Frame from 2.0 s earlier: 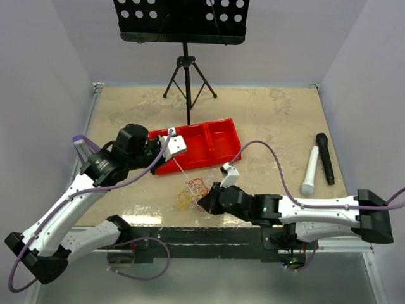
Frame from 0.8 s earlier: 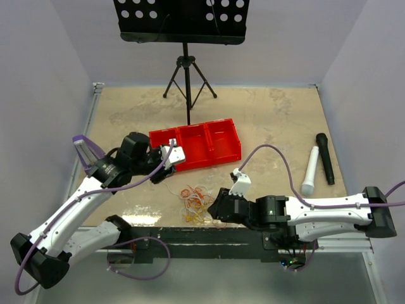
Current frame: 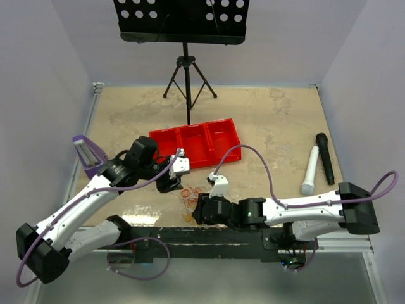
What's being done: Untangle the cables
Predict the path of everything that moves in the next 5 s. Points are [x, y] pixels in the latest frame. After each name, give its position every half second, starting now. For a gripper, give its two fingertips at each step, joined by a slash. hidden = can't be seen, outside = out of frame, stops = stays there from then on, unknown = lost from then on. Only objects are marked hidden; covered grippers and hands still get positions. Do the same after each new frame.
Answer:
yellow cable: [191, 215] [191, 215] [190, 211] [191, 204] [199, 194] [198, 188] [194, 178] [200, 151] [243, 124] [276, 119] [239, 121]
yellow cable: [196, 211] [196, 211] [194, 206] [194, 204] [199, 202] [199, 202] [198, 200] [194, 194] [202, 191] [225, 194] [220, 191]
orange cable: [194, 197] [194, 198] [204, 207] [213, 210] [213, 211] [213, 211] [213, 211] [213, 211] [213, 211] [210, 211] [209, 211]
white cable: [195, 200] [195, 202] [204, 214] [201, 216] [197, 217] [197, 217] [196, 216] [193, 213] [199, 207] [204, 212] [204, 211]
robot's left gripper: [181, 176]/[183, 187] [181, 174]/[183, 185] [192, 174]/[191, 189] [195, 181]/[193, 194] [193, 186]/[191, 201] [200, 173]/[197, 194] [204, 187]/[198, 207] [202, 186]/[202, 195] [199, 191]/[199, 200] [197, 192]/[197, 202] [203, 167]/[203, 190]
robot's right gripper: [193, 214]/[203, 212] [196, 206]/[196, 206] [191, 200]/[191, 200] [184, 186]/[184, 186] [197, 159]/[197, 159] [186, 148]/[186, 148] [178, 133]/[178, 133] [184, 115]/[184, 115] [285, 53]/[285, 53] [323, 39]/[323, 39] [253, 54]/[253, 54]

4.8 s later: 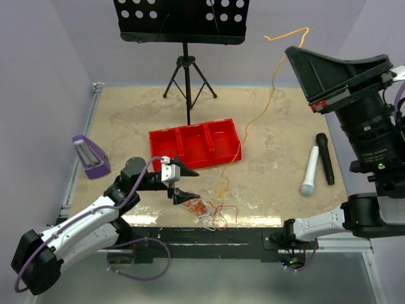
yellow cable: [259, 116] [206, 130] [198, 145] [205, 155] [193, 148] [191, 135] [167, 133] [162, 133] [157, 133] [148, 129] [153, 132]
yellow cable: [222, 191] [216, 191] [198, 195] [204, 191] [210, 196] stops
robot's left gripper: [199, 175]/[200, 195] [206, 171]/[204, 194] [204, 178]/[204, 178] [200, 149]/[200, 149] [197, 130]/[197, 130] [174, 114]/[174, 114] [160, 103]/[160, 103] [151, 103]/[151, 104] [140, 104]/[141, 104] [126, 105]/[126, 105] [138, 109]/[138, 109]
robot's right gripper: [284, 46]/[284, 46] [199, 72]/[199, 72] [184, 102]/[184, 102] [198, 157]/[215, 148] [190, 179]/[207, 169] [188, 173]/[204, 167] [195, 170]/[211, 165] [196, 172]/[212, 167] [196, 173]/[212, 168] stops

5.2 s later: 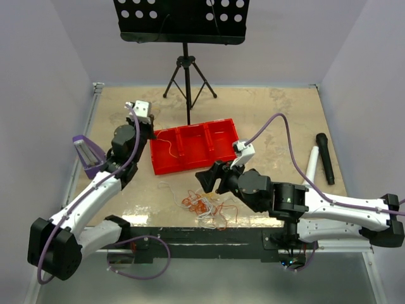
yellow cable: [161, 136] [171, 144] [170, 148] [168, 152] stops
yellow cable: [209, 196] [209, 196] [210, 196] [210, 195] [211, 194] [211, 194] [211, 193] [210, 186] [210, 179] [210, 171] [205, 155]
white cable: [202, 209] [202, 209] [202, 209] [202, 209] [202, 209] [203, 210] [204, 210] [203, 209] [203, 208] [203, 206] [198, 197]
robot's left gripper: [152, 115]/[152, 115] [166, 123]/[166, 123] [171, 137]/[171, 137] [163, 142]/[168, 143] [159, 135]/[168, 137] [194, 160]/[199, 178] [202, 185]/[200, 195] [203, 190]/[203, 191] [203, 191]/[203, 191] [208, 145]/[208, 145] [204, 125]/[204, 125]
robot's right gripper: [196, 173]/[212, 169] [202, 173]/[217, 170] [204, 171]/[219, 168] [205, 168]/[219, 166] [199, 166]/[213, 164] [206, 169]/[219, 168] [219, 171]/[231, 171] [219, 172]/[231, 172] [219, 172]/[231, 172] [219, 173]/[231, 173] [201, 169]/[218, 164]

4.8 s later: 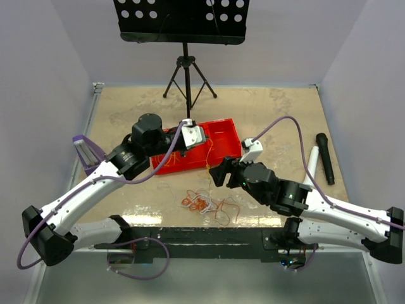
yellow cable: [209, 161] [201, 148] [196, 151] [195, 150] [193, 162] [190, 184] [189, 195] [190, 198] [192, 200] stops
orange cable: [207, 205] [209, 196] [206, 192] [206, 192] [204, 194] [201, 199] [199, 202] [198, 204] stops
white cable: [201, 201] [195, 191] [192, 188] [192, 188] [193, 191] [195, 195] [196, 199] [196, 203] [196, 208] stops
robot's left gripper: [208, 137]/[208, 137] [201, 114]/[201, 114] [198, 118]/[198, 118] [198, 123]/[198, 123] [173, 79]/[173, 79] [101, 7]/[101, 7] [190, 139]/[194, 159] [199, 158]/[194, 176] [208, 172]/[201, 187] [208, 187]/[205, 195] [205, 190]/[204, 198]
robot's right gripper: [210, 170]/[225, 167] [195, 169]/[210, 165] [193, 173]/[205, 170] [195, 169]/[203, 167] [201, 187]/[207, 185] [205, 197]/[210, 196] [206, 198]/[207, 198] [206, 217]/[207, 217] stops

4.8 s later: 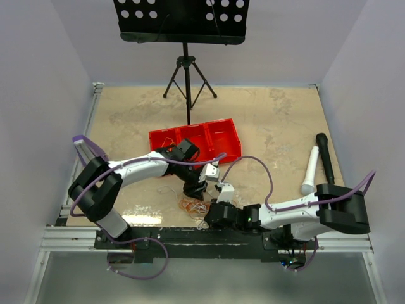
yellow cable: [192, 202] [192, 202] [192, 201] [195, 189] [201, 158] [179, 82] [179, 114] [175, 134] [172, 143] [171, 149] [169, 152]
robot's left gripper: [205, 191]/[203, 200] [207, 186]/[207, 193] [204, 193]/[203, 197] [208, 183]/[208, 184] [210, 145]/[210, 145] [185, 95]/[185, 95] [175, 94]/[175, 95] [175, 110]/[175, 110] [172, 115]/[172, 115] [169, 124]/[170, 124] [167, 128]/[167, 128]
robot's right gripper: [205, 219]/[207, 218] [205, 219]/[207, 218] [206, 218]/[207, 218] [206, 219]/[207, 218] [206, 219]/[208, 218] [200, 208]/[211, 207] [194, 196]/[208, 193] [201, 193]/[214, 192] [207, 194]/[219, 193] [209, 195]/[221, 194] [211, 196]/[222, 195]

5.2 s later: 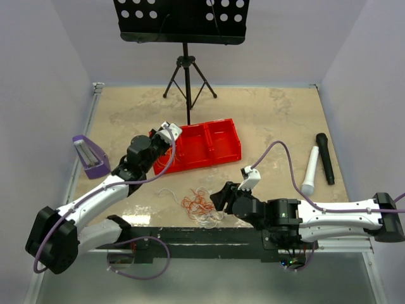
orange cable: [197, 204] [197, 204] [197, 204] [197, 204] [197, 204] [200, 206] [202, 207] [200, 203] [197, 190] [200, 186] [197, 177]
white cable: [202, 212] [202, 212] [202, 212] [202, 212] [202, 212] [204, 212] [206, 212] [205, 212] [202, 202] [200, 196] [195, 184]
robot's left gripper: [167, 131]/[167, 131] [170, 138]/[170, 138] [172, 149]/[172, 150] [161, 144]/[170, 150] [179, 144]/[189, 166] [194, 183]/[190, 202] [197, 195]/[196, 198] [198, 187]/[198, 187] [199, 165]/[199, 165] [199, 163]/[199, 163] [199, 160]/[199, 160]
robot's right gripper: [211, 196]/[222, 196] [210, 196]/[221, 196] [210, 196]/[220, 196] [210, 196]/[220, 196] [210, 196]/[220, 196] [212, 196]/[222, 197] [215, 195]/[225, 196] [209, 196]/[220, 196] [202, 195]/[214, 193] [189, 179]/[203, 175] [189, 168]/[203, 164]

